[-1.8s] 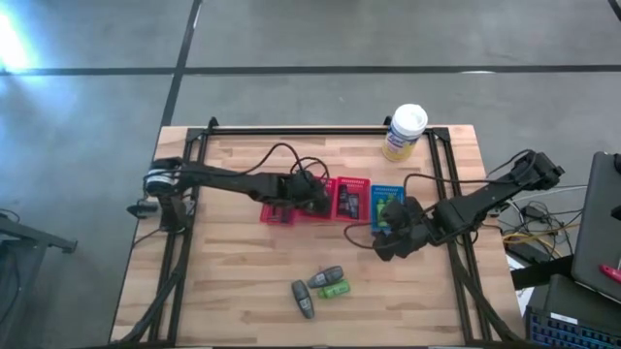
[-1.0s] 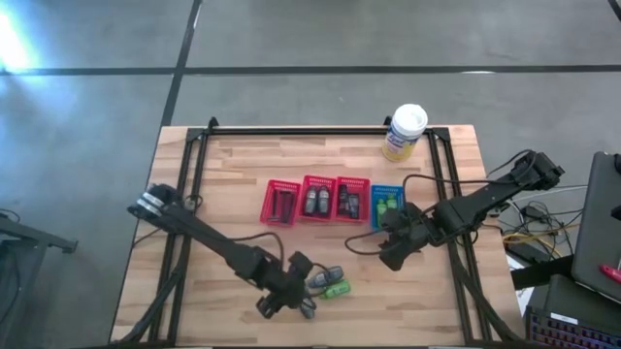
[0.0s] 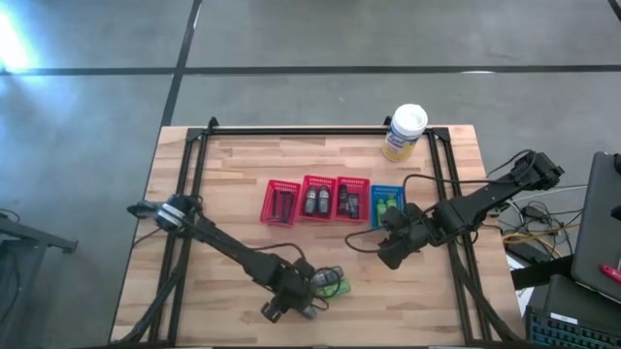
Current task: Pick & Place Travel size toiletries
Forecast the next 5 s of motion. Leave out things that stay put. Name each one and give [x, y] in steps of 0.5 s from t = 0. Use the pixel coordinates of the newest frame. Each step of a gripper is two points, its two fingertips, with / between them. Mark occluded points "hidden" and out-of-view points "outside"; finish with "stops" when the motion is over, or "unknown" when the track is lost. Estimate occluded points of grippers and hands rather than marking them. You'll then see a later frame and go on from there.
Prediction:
gray toiletry bottle: [303, 299] [312, 246] [318, 193] stops
gray toiletry bottle: [325, 277] [325, 277] [325, 277] [325, 277] [325, 277] [322, 277] hidden hidden hidden [325, 195] [325, 197]
robot's left gripper: [301, 294]/[292, 305] [306, 247]/[313, 259] [314, 200]/[325, 202] [313, 206]/[328, 213] [329, 257]/[332, 276] [331, 263]/[337, 281] [324, 260]/[328, 273] [322, 197]/[333, 204] [311, 180]/[322, 182] [326, 165]/[337, 168] [333, 171]/[343, 175]

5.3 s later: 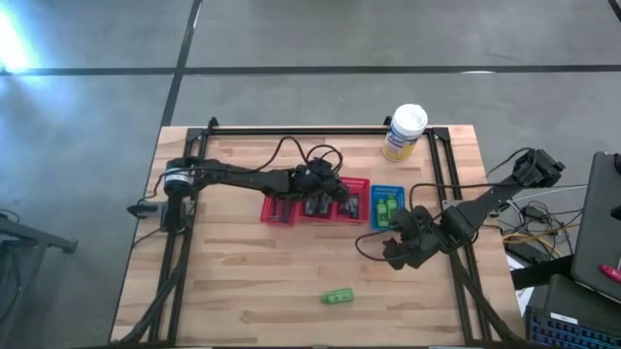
robot's left gripper: [330, 175]/[340, 180] [324, 182]/[335, 186] [324, 181]/[338, 188] [322, 247]/[324, 268] [312, 226]/[315, 245] [280, 204]/[280, 220] [251, 195]/[250, 212] [248, 198]/[247, 215] stops
robot's right gripper: [384, 243]/[393, 231] [383, 243]/[393, 229] [383, 245]/[394, 231] [382, 280]/[384, 262] [374, 275]/[376, 258] [363, 269]/[367, 249] [352, 253]/[360, 231] [351, 255]/[358, 232] [346, 255]/[356, 237] [343, 259]/[353, 242] [355, 277]/[362, 257]

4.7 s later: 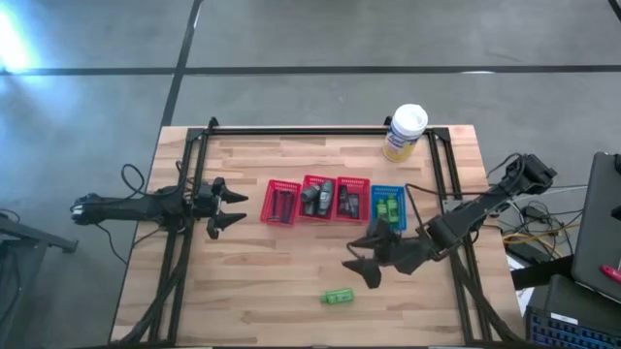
green toiletry bottle: [338, 296] [338, 296] [338, 296] [338, 296] [348, 275] [381, 225] [391, 203] [387, 205] stops
robot's right gripper: [343, 264]/[351, 246] [359, 290]/[360, 266] [352, 312]/[346, 287] [346, 313]/[340, 290] [345, 298]/[343, 289] [394, 222]/[402, 220] [385, 211]/[394, 212] [380, 209]/[394, 211] [334, 205]/[344, 188] [335, 194]/[341, 167] [376, 216]/[367, 187]

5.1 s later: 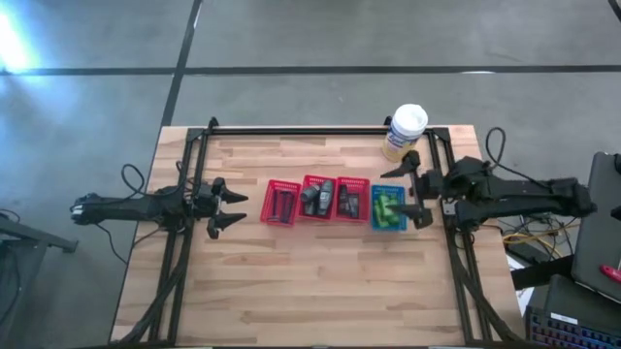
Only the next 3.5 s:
robot's right gripper: [382, 208]/[376, 180] [390, 197]/[392, 173] [392, 198]/[395, 176] [390, 202]/[392, 180] stops

